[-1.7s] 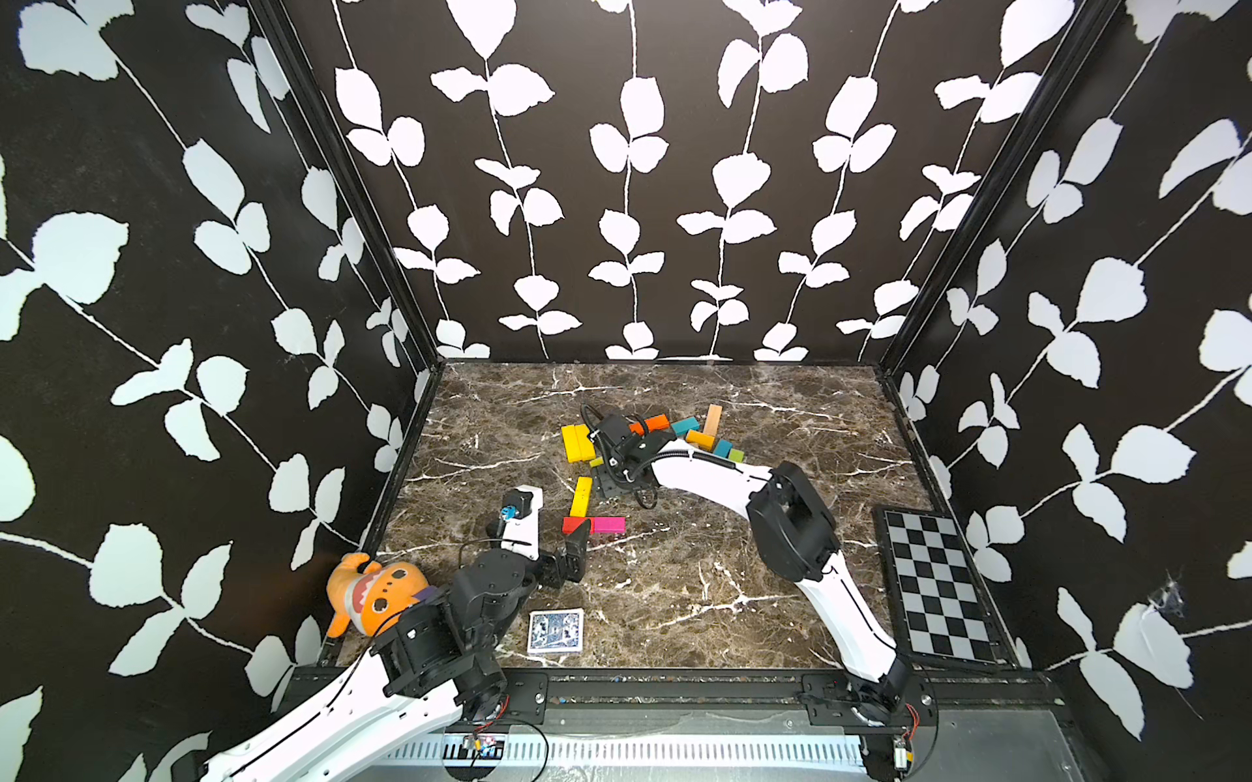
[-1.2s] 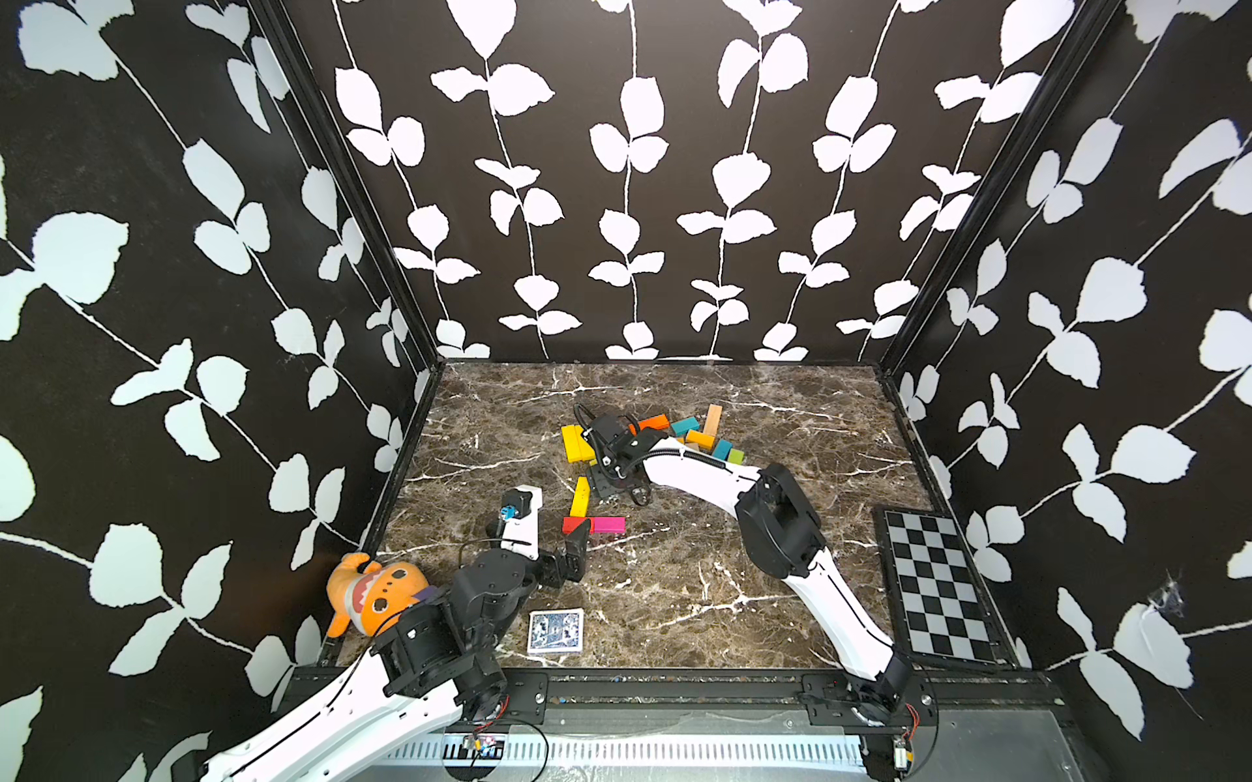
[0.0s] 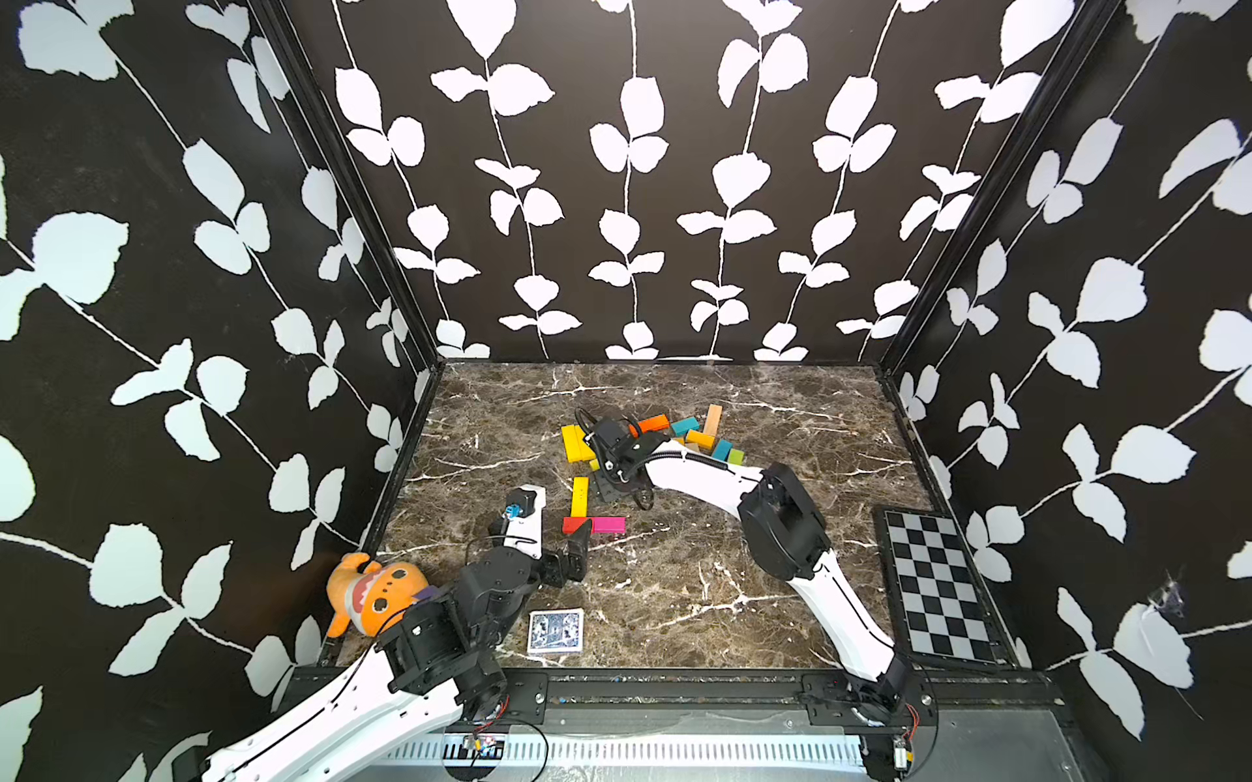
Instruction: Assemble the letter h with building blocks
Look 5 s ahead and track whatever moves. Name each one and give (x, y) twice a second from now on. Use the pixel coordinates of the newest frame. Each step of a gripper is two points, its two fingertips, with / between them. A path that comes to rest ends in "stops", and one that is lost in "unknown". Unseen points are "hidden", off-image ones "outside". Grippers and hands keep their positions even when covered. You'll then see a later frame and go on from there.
left gripper: (589, 522)/(587, 543) (589, 522)/(587, 543) (588, 522)/(586, 543) (586, 522)/(585, 543) (585, 522)/(585, 543) (593, 499)/(593, 520) (603, 469)/(603, 491) (620, 454)/(646, 461) (617, 455)/(642, 465) (610, 461)/(633, 470) (607, 469)/(627, 475)
right gripper: (601, 500)/(612, 497) (589, 506)/(601, 502) (586, 504)/(598, 500) (584, 504)/(596, 500) (583, 504)/(595, 500) (614, 497)/(622, 507) (653, 487)/(655, 514) (681, 500)/(685, 526) (691, 500)/(694, 526) (700, 491)/(704, 517) (709, 487)/(713, 512)

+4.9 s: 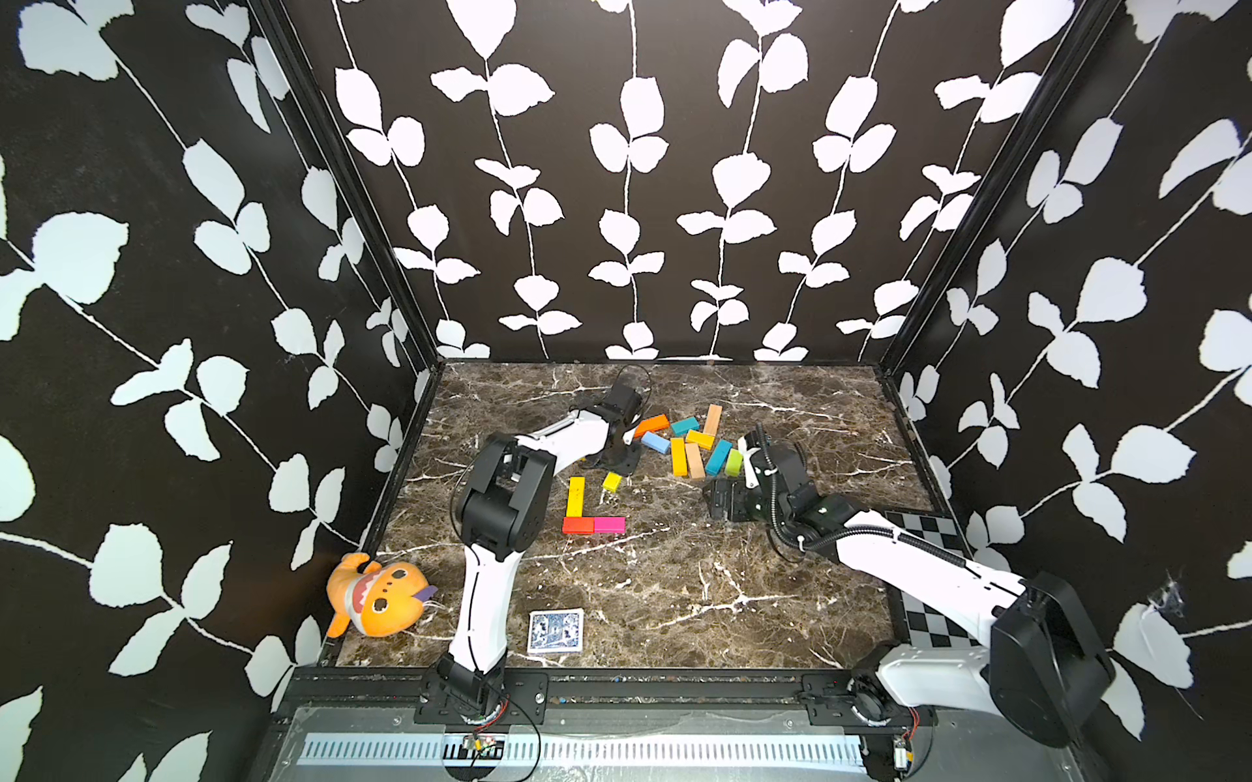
long yellow block: (618, 471) (613, 476) (608, 481) (604, 485) hidden (560, 568) stops
left gripper: (608, 467)/(628, 473) (603, 475)/(624, 480) (599, 483)/(620, 487) (585, 506)/(606, 509) (553, 564)/(575, 566) stops

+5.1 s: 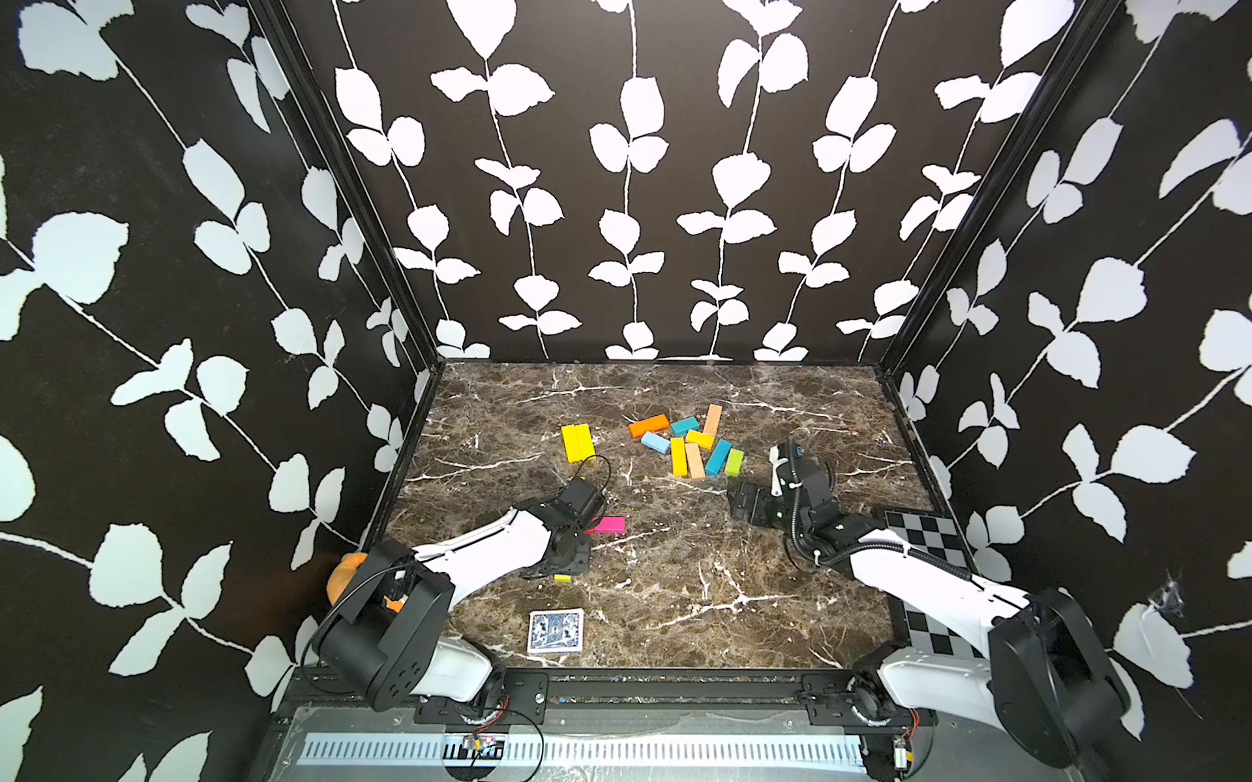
left gripper: (554, 567)/(575, 569) (554, 567)/(575, 569) (555, 566)/(577, 568) (556, 565)/(579, 567) (555, 563)/(580, 565) (556, 557)/(586, 558) (577, 523)/(599, 534) (615, 483)/(611, 511) (620, 500)/(616, 524) stops
right gripper: (730, 489)/(734, 514) (730, 489)/(734, 514) (731, 488)/(735, 513) (732, 487)/(736, 512) (732, 487)/(736, 512) (732, 487)/(736, 512) (726, 483)/(729, 508) (704, 474)/(714, 490) (681, 473)/(710, 471) stops

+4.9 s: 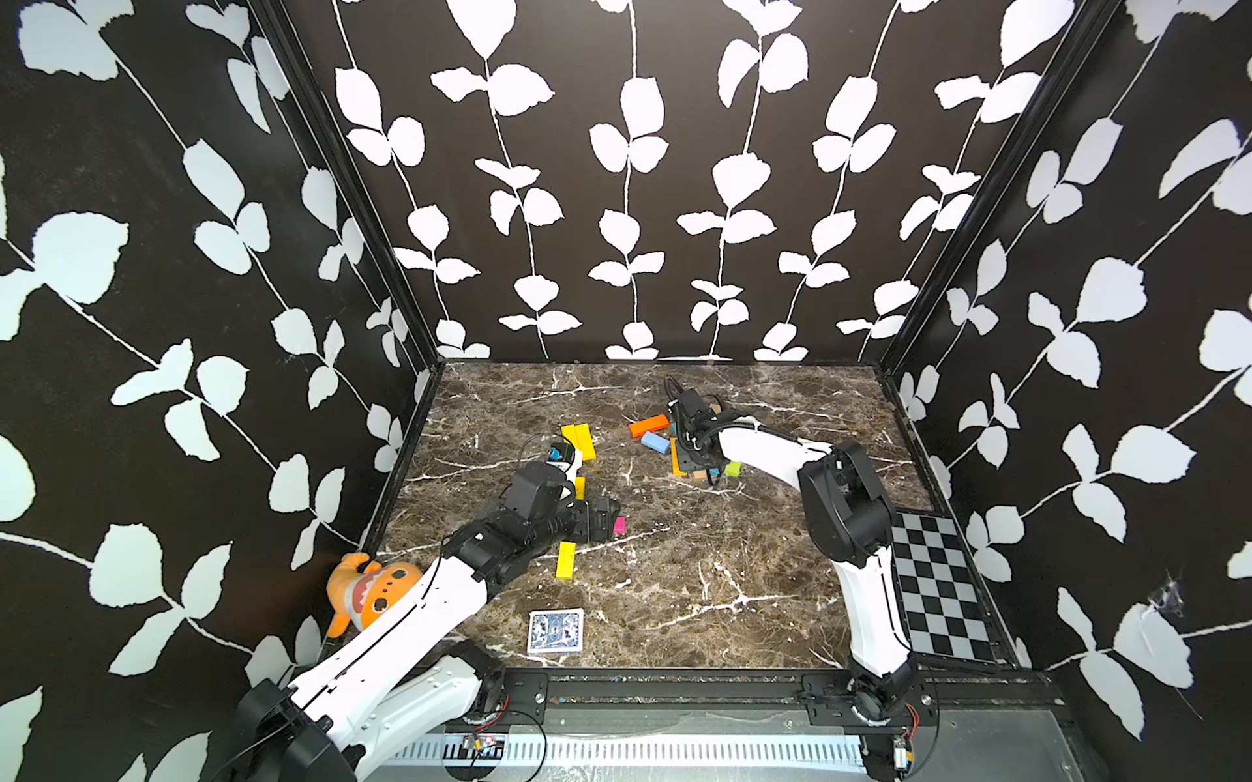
left gripper: (618, 504)/(614, 528) (616, 505)/(611, 529) (613, 506)/(607, 531) (588, 502)/(587, 529) (556, 497)/(561, 526) stops
right gripper: (683, 467)/(708, 465) (682, 478)/(706, 476) (674, 490)/(700, 488) (640, 529)/(664, 527) (604, 573)/(628, 569) (595, 577)/(618, 573) stops

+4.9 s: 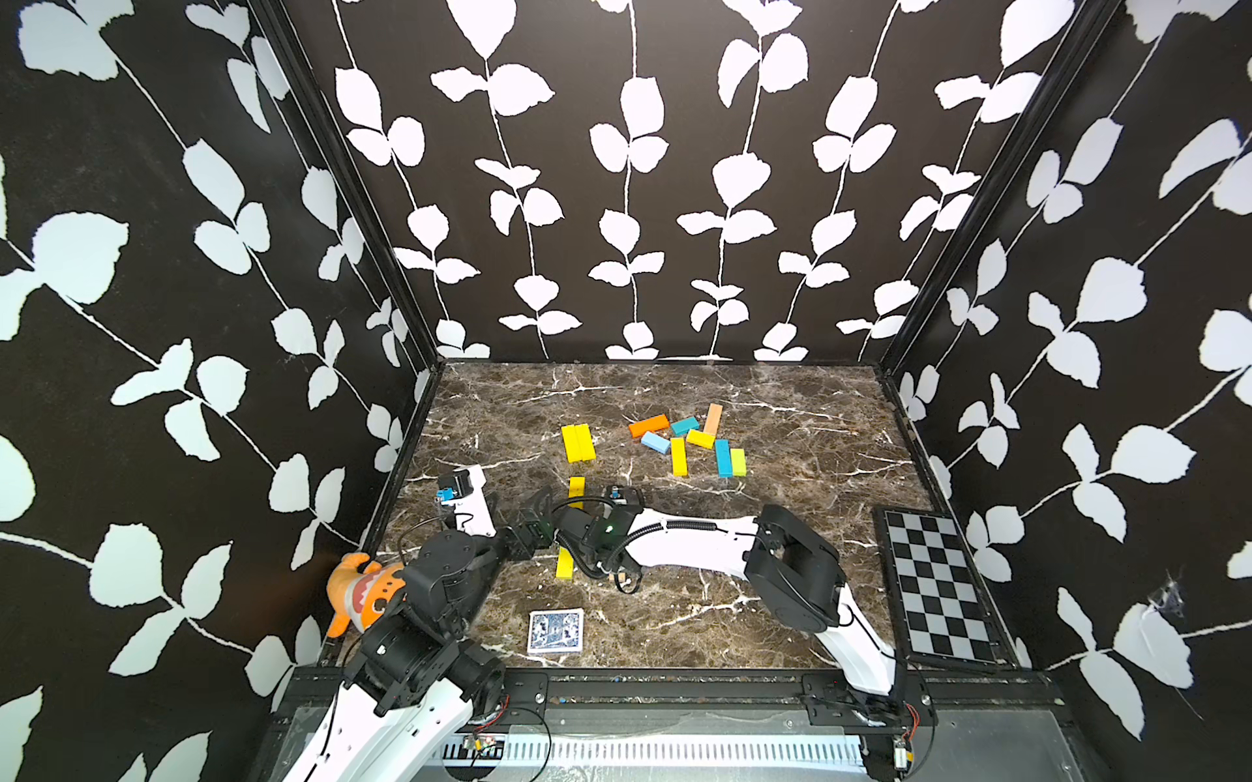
left gripper: (548, 491)/(554, 520) (550, 491)/(556, 522) (551, 491)/(557, 524) (552, 491)/(558, 524) (552, 491)/(558, 524) (552, 491)/(558, 524) (552, 491)/(558, 524) (554, 491)/(560, 524) (561, 491)/(563, 524) (587, 481)/(589, 508) (564, 466)/(593, 462)
right gripper: (587, 573)/(616, 569) (593, 575)/(622, 571) (604, 567)/(632, 564) (617, 592)/(637, 590) (626, 614)/(640, 612) (622, 604)/(636, 602) (620, 598)/(634, 596) (620, 596)/(634, 594) (620, 588)/(636, 592) (677, 512)/(681, 540) (686, 514)/(690, 541)

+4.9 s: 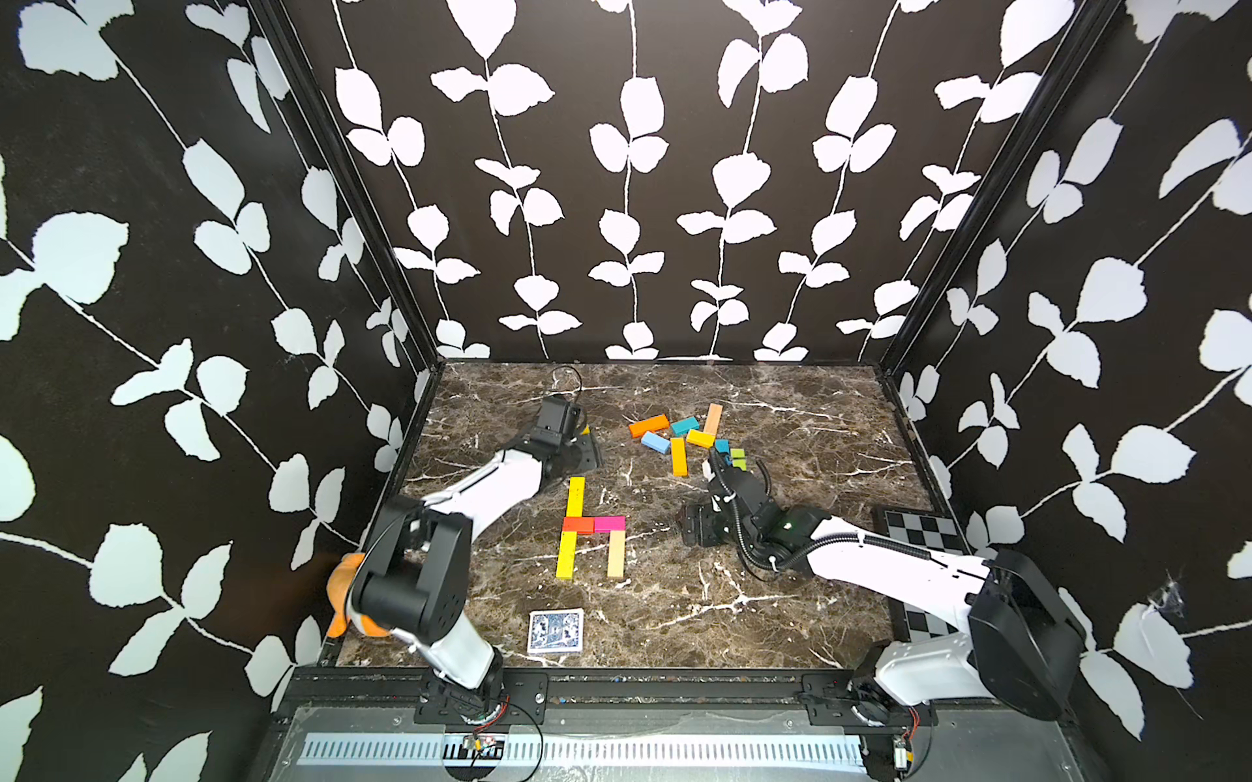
long yellow block: hidden (571, 444) hidden hidden (569, 438) (569, 443) (607, 472) (646, 500) stops
left gripper: (565, 469)/(595, 465) (558, 452)/(587, 448) (558, 452)/(586, 449) (558, 452)/(585, 451) (558, 444)/(582, 444) (558, 447)/(581, 447) (597, 478)/(620, 478) (636, 508)/(659, 508) stops
right gripper: (685, 512)/(689, 540) (692, 520)/(696, 547) (697, 516)/(701, 543) (701, 513)/(705, 539) (704, 511)/(708, 536) (704, 506)/(708, 531) (711, 502)/(715, 527) (719, 500)/(723, 524) stops

